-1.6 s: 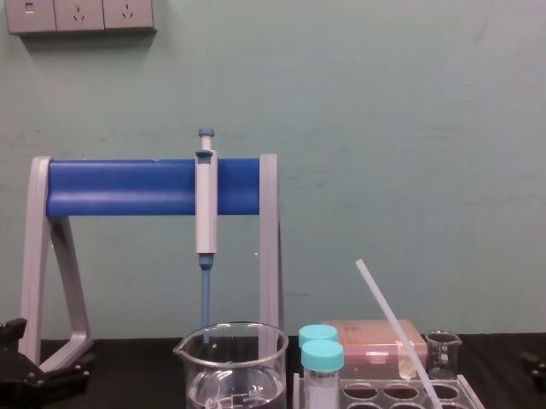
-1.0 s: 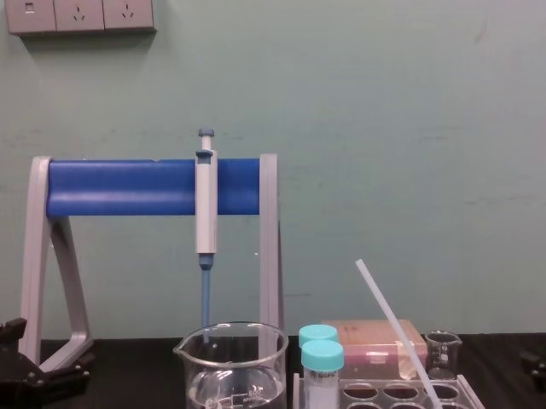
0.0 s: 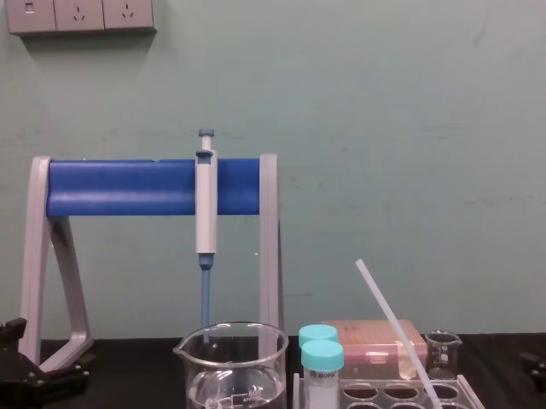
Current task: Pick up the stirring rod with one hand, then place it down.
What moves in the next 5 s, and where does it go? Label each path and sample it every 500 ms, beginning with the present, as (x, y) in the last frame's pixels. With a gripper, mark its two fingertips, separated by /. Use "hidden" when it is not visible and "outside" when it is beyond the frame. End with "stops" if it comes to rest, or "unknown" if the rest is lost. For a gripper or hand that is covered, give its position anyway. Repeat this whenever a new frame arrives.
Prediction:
white translucent stirring rod: (411, 355) (411, 355) (411, 355) (411, 355) (411, 355) (411, 355) (411, 355) (411, 355) (412, 355) (414, 355) (417, 343)
right black gripper: (523, 360)/(544, 326) (494, 337)/(528, 300) (466, 313)/(509, 275) (438, 302)/(485, 263) (410, 311)/(452, 274) (383, 319)/(420, 285) (361, 326)/(395, 293) (357, 328)/(390, 295) (360, 325)/(388, 296) (368, 317)/(382, 303) (373, 300)/(382, 291)

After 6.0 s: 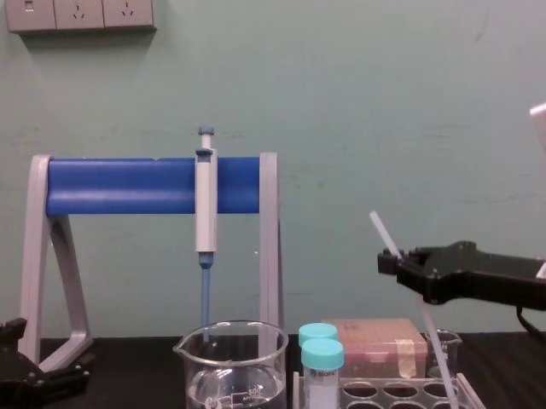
white translucent stirring rod: (422, 311) (431, 271) (439, 231) (447, 230) (455, 238) (462, 245) stops
right black gripper: (381, 263)/(387, 256) (393, 222)/(400, 215) (405, 181)/(413, 174) (413, 180)/(422, 172) (422, 189)/(431, 180) (429, 197)/(438, 187) stops

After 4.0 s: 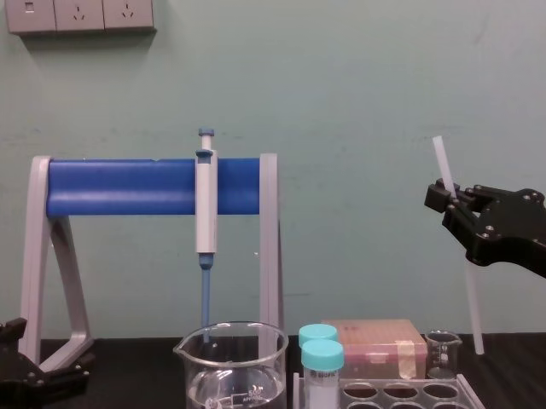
white translucent stirring rod: (462, 245) (462, 245) (462, 245) (462, 245) (462, 245) (459, 246) (455, 247) (439, 270) (436, 291) (433, 304) (435, 331)
right black gripper: (429, 197)/(438, 187) (429, 197)/(438, 187) (429, 197)/(438, 187) (429, 197)/(438, 187) (429, 197)/(438, 187) (427, 197)/(436, 188) (422, 198)/(432, 188) (409, 219)/(418, 210) (405, 240)/(414, 231) (403, 253)/(412, 245) (403, 280)/(411, 272)

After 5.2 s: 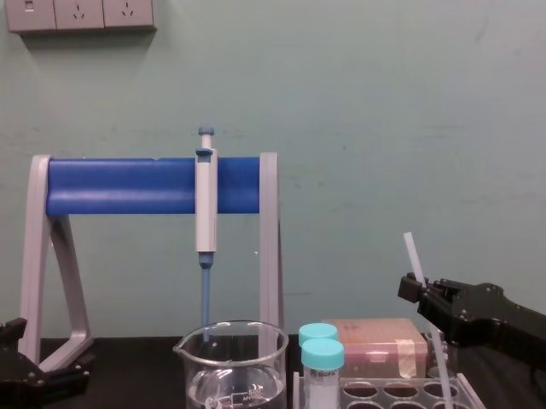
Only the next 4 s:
white translucent stirring rod: (435, 339) (435, 347) (435, 345) (419, 355) stops
right black gripper: (402, 288)/(410, 280) (401, 296)/(409, 288) (401, 294)/(409, 286) (388, 298)/(412, 282) (401, 272)/(439, 253) (426, 249)/(476, 233) (470, 255)/(526, 258) (475, 273)/(532, 280) (475, 271)/(532, 278)

